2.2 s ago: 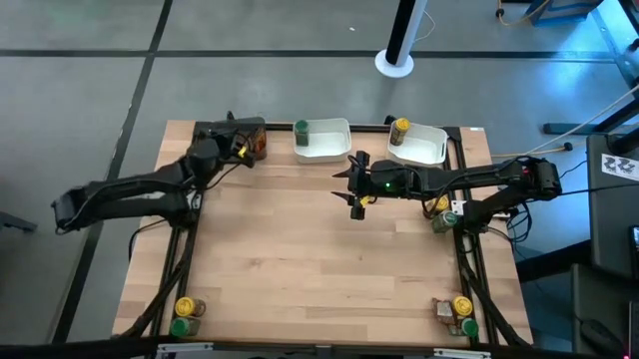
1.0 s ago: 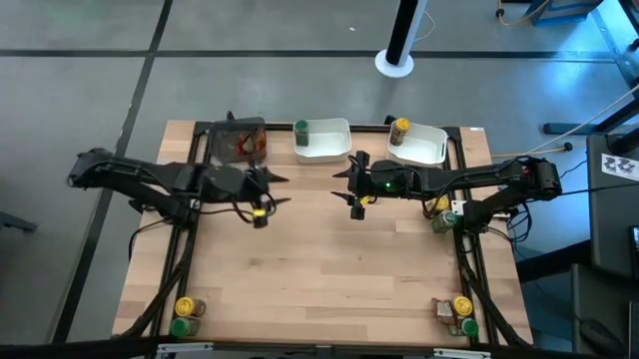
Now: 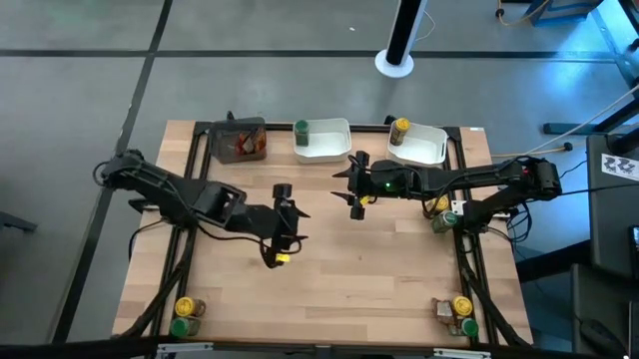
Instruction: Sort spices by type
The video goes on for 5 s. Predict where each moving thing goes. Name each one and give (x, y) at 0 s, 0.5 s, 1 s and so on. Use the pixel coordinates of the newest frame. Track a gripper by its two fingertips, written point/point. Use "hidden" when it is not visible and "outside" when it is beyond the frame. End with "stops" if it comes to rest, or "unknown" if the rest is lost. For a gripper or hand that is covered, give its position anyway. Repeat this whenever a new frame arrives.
robot's left gripper: (310, 218)/(308, 235) (305, 265)/(302, 284) (255, 297)/(261, 313) (214, 322)/(226, 333) (186, 332)/(201, 341) (177, 323)/(191, 331) (170, 322)/(188, 331) (170, 321)/(188, 331) (168, 322)/(184, 334) (182, 321)/(198, 333) (184, 323)/(196, 331)

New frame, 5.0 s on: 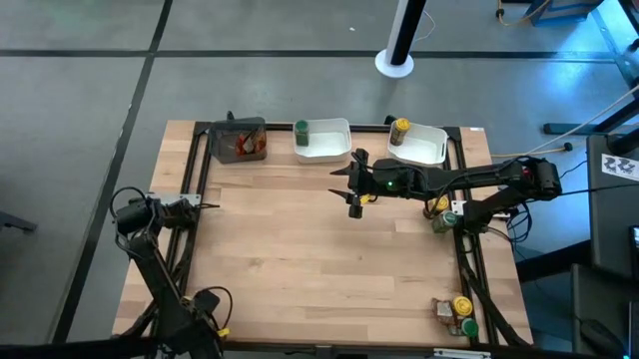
robot's left gripper: (184, 323)/(196, 331) (189, 321)/(200, 330) (205, 320)/(215, 330) (227, 285)/(234, 297) (263, 244)/(266, 258) (278, 215)/(280, 228) (301, 206)/(303, 220) (304, 206)/(306, 220) (313, 206)/(314, 220) (310, 197)/(311, 210) (315, 164)/(318, 177)
robot's right gripper: (329, 189)/(331, 173) (329, 189)/(331, 173) (329, 189)/(331, 173) (329, 189)/(331, 173) (332, 191)/(334, 176) (332, 215)/(330, 200) (323, 221)/(321, 214) (319, 218)/(319, 217) (315, 216)/(315, 215) (325, 205)/(325, 204) (346, 193)/(346, 192)

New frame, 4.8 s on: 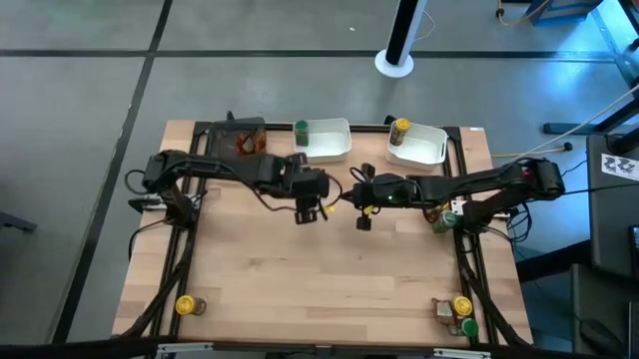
robot's left gripper: (313, 181)/(315, 193) (311, 135)/(316, 147) (307, 123)/(314, 132) (306, 127)/(314, 135) (306, 135)/(313, 142) (302, 136)/(312, 145) (306, 127)/(315, 137) (310, 131)/(319, 144) (310, 172)/(314, 189) (312, 201)/(314, 220) (318, 200)/(319, 219)

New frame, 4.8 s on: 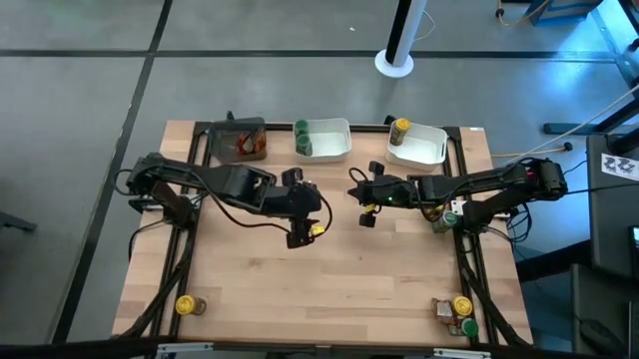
robot's left gripper: (316, 201)/(318, 219) (319, 205)/(320, 228) (283, 235)/(282, 259) (250, 260)/(254, 284) (230, 277)/(236, 301) (216, 290)/(217, 316) (197, 301)/(199, 327) (181, 296)/(183, 320) (184, 295)/(187, 319) (189, 295)/(192, 317) (192, 299)/(196, 317)
robot's right gripper: (348, 193)/(349, 192) (348, 193)/(349, 192) (348, 193)/(349, 192) (348, 192)/(348, 191) (340, 186)/(340, 185) stops

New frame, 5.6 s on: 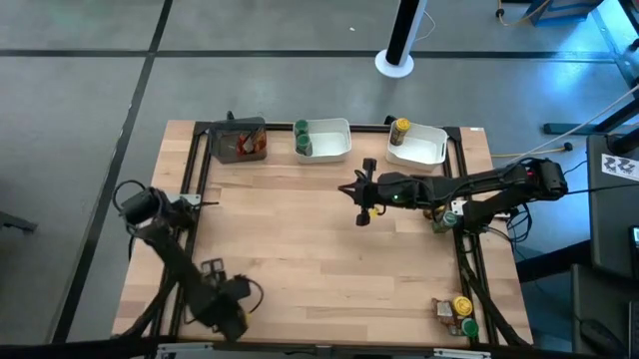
robot's left gripper: (220, 284)/(222, 299) (256, 250)/(255, 264) (287, 228)/(287, 241) (315, 211)/(315, 224) (324, 216)/(324, 229) (324, 214)/(324, 228) (324, 215)/(324, 229) (324, 214)/(323, 227) (329, 211)/(329, 225) (345, 210)/(344, 225) (345, 211)/(345, 226)
robot's right gripper: (339, 190)/(339, 189) (344, 215)/(344, 214) (359, 221)/(359, 220) (365, 218)/(365, 217) (380, 213)/(380, 212) stops

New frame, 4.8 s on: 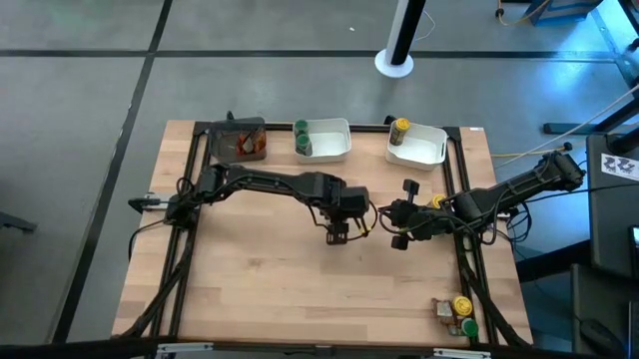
robot's left gripper: (345, 211)/(345, 225) (343, 214)/(343, 228) (341, 215)/(341, 229) (353, 216)/(354, 230) (352, 215)/(353, 229) (352, 218)/(354, 232) (350, 213)/(353, 235) (331, 192)/(332, 217) (320, 189)/(322, 213) (321, 179)/(323, 205) (307, 186)/(307, 211)
robot's right gripper: (379, 211)/(379, 210) (379, 211)/(379, 210) (379, 212)/(379, 211) (379, 225)/(379, 224) (379, 225)/(379, 224) (379, 225)/(379, 224) (379, 225)/(379, 224) (379, 225)/(379, 224) (375, 227)/(375, 226) (364, 218)/(364, 216) (352, 225)/(354, 206)

